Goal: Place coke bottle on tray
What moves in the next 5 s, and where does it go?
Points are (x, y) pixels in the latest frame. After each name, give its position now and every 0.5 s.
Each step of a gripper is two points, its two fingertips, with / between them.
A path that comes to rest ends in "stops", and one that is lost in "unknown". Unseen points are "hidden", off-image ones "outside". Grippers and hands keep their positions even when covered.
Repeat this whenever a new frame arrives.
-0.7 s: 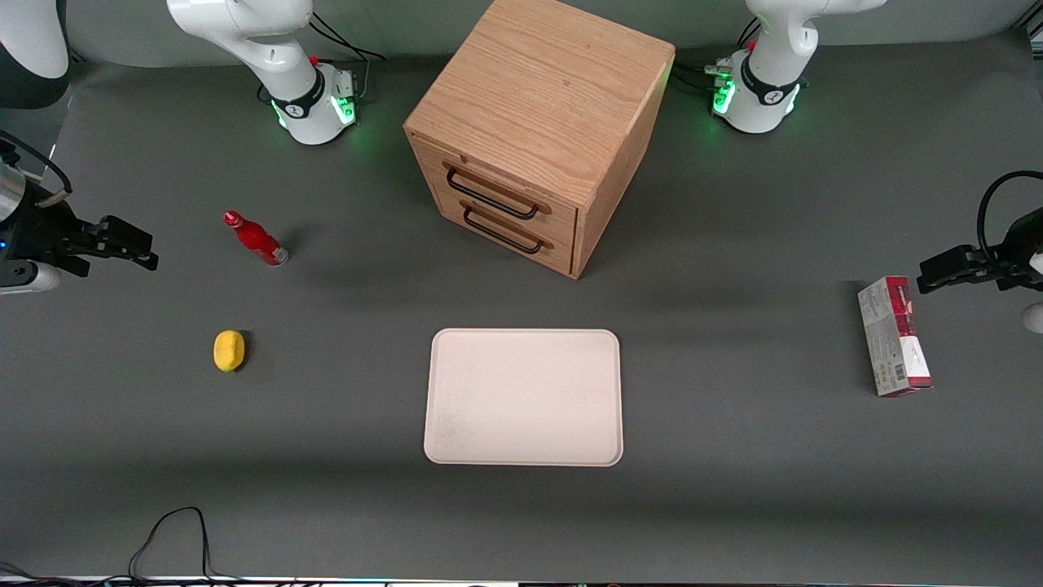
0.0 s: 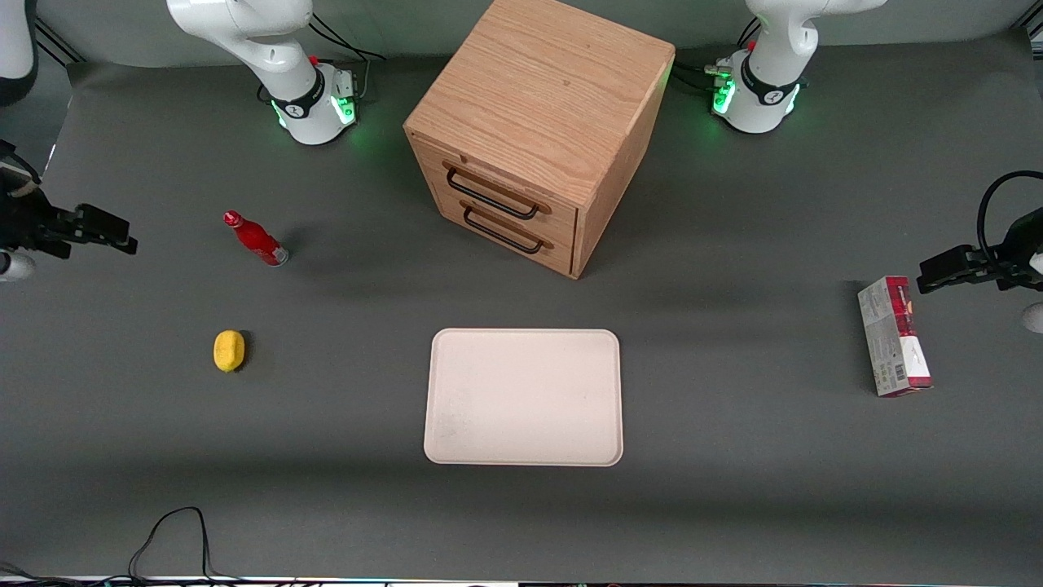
red coke bottle: (256, 240) (256, 240) (256, 240) (256, 240) (256, 240) (256, 240) (256, 240) (256, 240) (258, 240) (254, 237) (226, 238)
gripper: (72, 251)/(133, 247) (106, 180)/(160, 174) (126, 158)/(180, 151) (151, 179)/(201, 173) (183, 209)/(229, 204) (202, 222)/(245, 218) (212, 225)/(255, 221) (217, 227)/(258, 223) (230, 228)/(254, 226) (234, 227)/(248, 225) (176, 209)/(192, 207)

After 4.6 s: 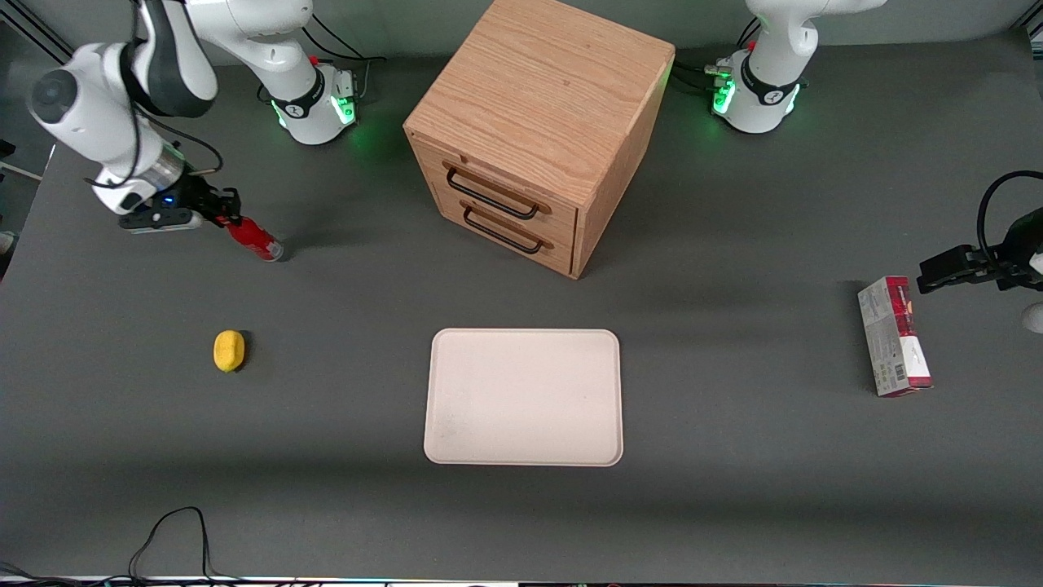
red coke bottle: (251, 236) (218, 238) (185, 240) (183, 252) (275, 294) (368, 336) (428, 381) (448, 414) stops
gripper: (226, 225)/(240, 223) (152, 198)/(170, 195) (78, 167)/(99, 165) (138, 251)/(161, 246) (282, 323)/(304, 315) (381, 322)/(401, 311) (413, 383)/(431, 373) (438, 411)/(454, 402) (434, 416)/(461, 401) (413, 414)/(463, 387) (334, 340)/(395, 313)

